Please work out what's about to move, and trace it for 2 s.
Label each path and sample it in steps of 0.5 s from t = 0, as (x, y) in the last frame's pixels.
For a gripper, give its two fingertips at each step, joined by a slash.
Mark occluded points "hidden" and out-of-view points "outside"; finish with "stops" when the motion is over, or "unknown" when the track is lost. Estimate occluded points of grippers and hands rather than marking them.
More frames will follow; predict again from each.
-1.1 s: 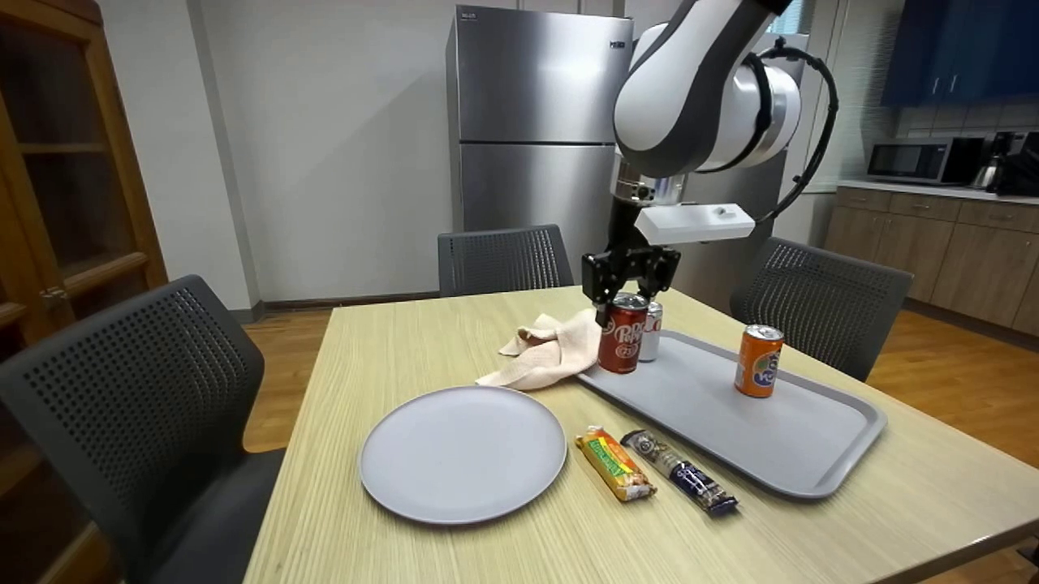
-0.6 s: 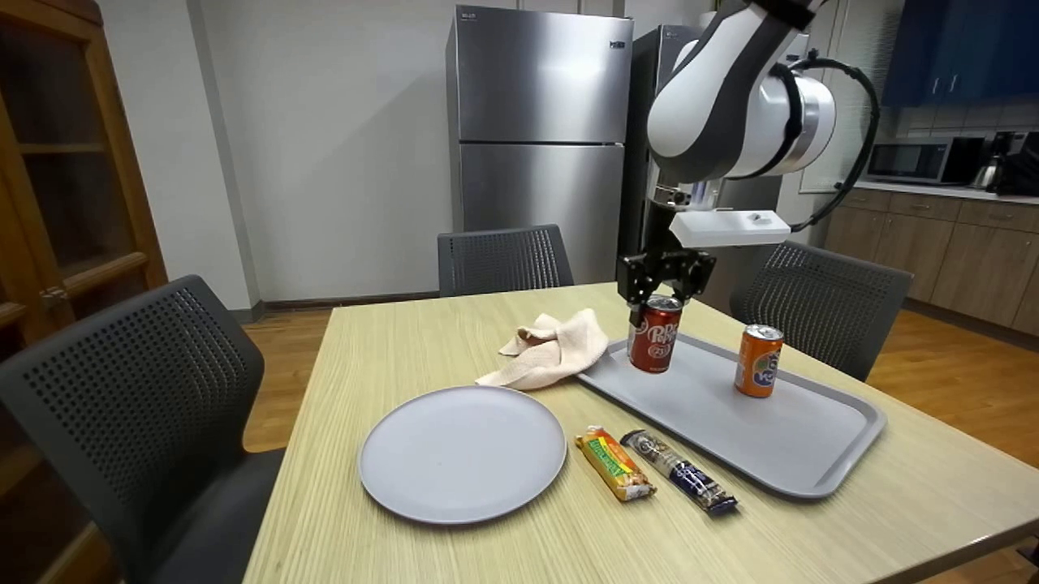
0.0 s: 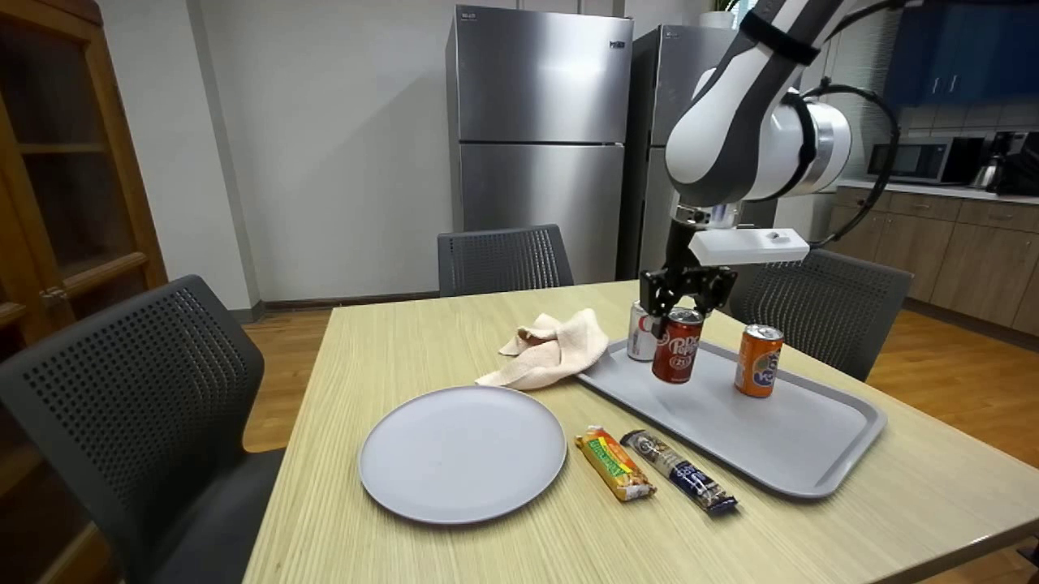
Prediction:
dark red Dr Pepper can: (677, 346) (687, 362) (685, 371) stops
gripper: (692, 332)/(659, 337) (701, 348)/(669, 354) (703, 346)/(665, 353) (697, 314)/(650, 322) (674, 289)/(627, 296)

